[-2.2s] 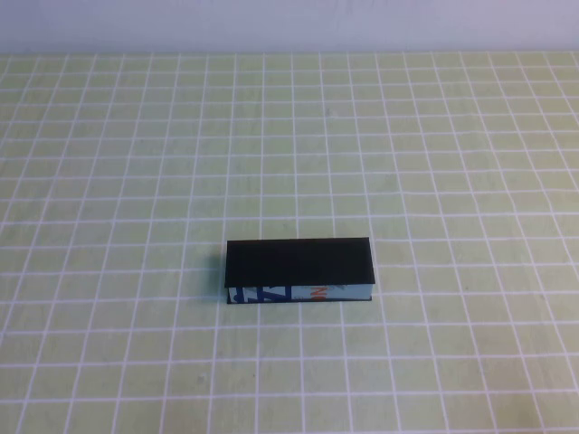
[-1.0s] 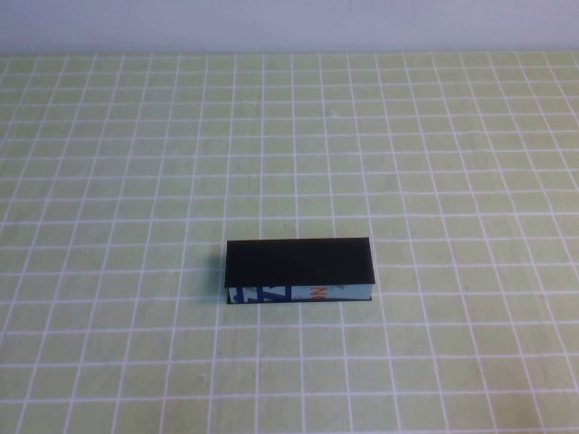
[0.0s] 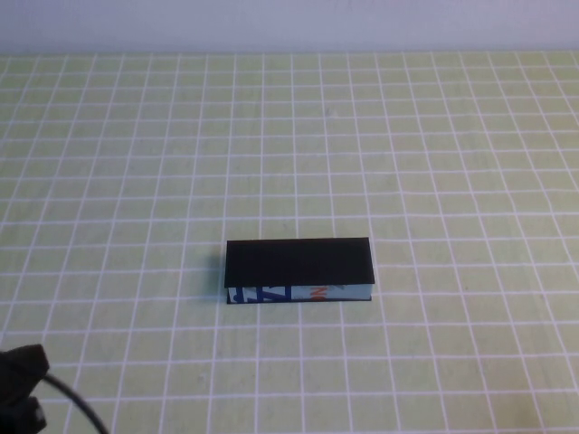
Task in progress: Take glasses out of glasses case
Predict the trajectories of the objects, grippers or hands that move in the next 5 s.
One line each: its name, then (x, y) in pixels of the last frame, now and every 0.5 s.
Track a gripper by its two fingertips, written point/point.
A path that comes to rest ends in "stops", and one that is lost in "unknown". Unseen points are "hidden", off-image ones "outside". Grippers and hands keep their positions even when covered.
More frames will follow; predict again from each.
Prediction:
robot's left gripper: (31, 362)/(31, 362) (140, 242)/(140, 242) (221, 210)/(221, 210) (255, 219)/(255, 219) (256, 229)/(256, 229) (252, 235)/(252, 235) stops
robot's right gripper: outside outside outside outside outside outside (466, 256)/(466, 256) (323, 298)/(325, 292) (304, 295)/(311, 266) (303, 294)/(308, 265) (302, 276)/(302, 271)

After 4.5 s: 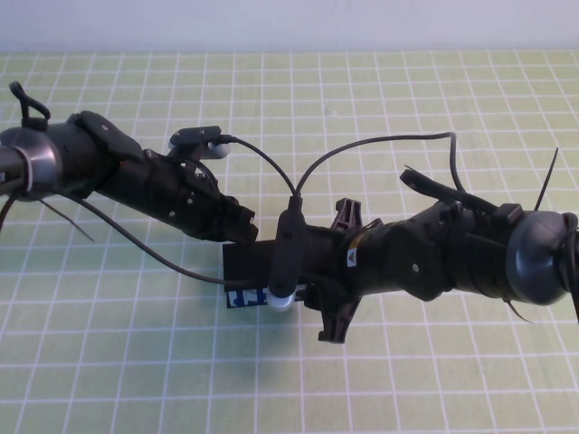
black glasses case with printed side: (299, 273) (298, 272) (298, 273) (299, 273) (298, 273) (298, 268) (300, 258) (300, 258) (301, 259) (303, 254) (303, 254)
robot's left gripper: (253, 237)/(253, 237) (254, 235)/(254, 235) (216, 154)/(216, 154) (236, 268)/(236, 268) (248, 271)/(248, 271) (248, 270)/(248, 270) (249, 270)/(249, 270) (249, 270)/(249, 270) (249, 270)/(249, 270) (261, 255)/(261, 255) (257, 214)/(257, 214)
robot's right gripper: (303, 293)/(307, 264) (302, 275)/(302, 270) (302, 252)/(302, 251) (304, 246)/(304, 245) (301, 246)/(302, 245) (283, 260)/(288, 255) (310, 267)/(310, 267) (312, 217)/(312, 217) (313, 231)/(313, 231) (307, 244)/(308, 243) (292, 295)/(298, 273)

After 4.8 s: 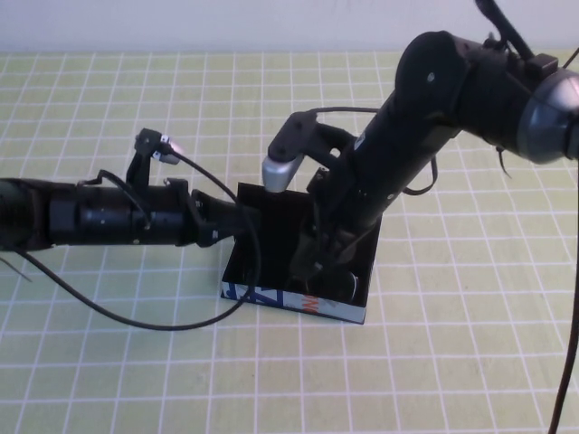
black-framed glasses: (300, 278) (300, 278) (300, 278) (301, 275) (302, 270) (304, 257) (305, 245) (331, 226) (451, 179) (472, 259) (445, 292)
robot's left gripper: (260, 220)/(260, 220) (255, 218)/(255, 218) (252, 221)/(252, 221) (252, 223)/(252, 223) (251, 225)/(251, 225) (251, 226)/(251, 226) (255, 226)/(255, 226) (245, 182)/(245, 182) (221, 165)/(221, 165) (182, 185)/(182, 185) (161, 202)/(161, 202)
robot's right gripper: (299, 268)/(306, 252) (296, 290)/(302, 268) (289, 273)/(295, 251) (296, 282)/(303, 256) (299, 286)/(307, 259) (302, 280)/(305, 268) (304, 275)/(305, 272) (311, 215)/(312, 213) (447, 175)/(450, 174) (467, 256)/(470, 256) (438, 288)/(449, 288)

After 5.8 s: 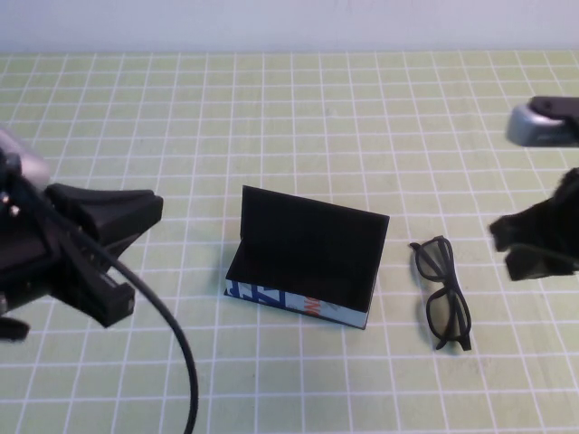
robot's left gripper: (153, 203)/(153, 203) (73, 290)/(73, 290) outside outside outside outside outside outside outside outside outside
robot's right gripper: (511, 266)/(523, 266) outside outside outside outside outside outside stops

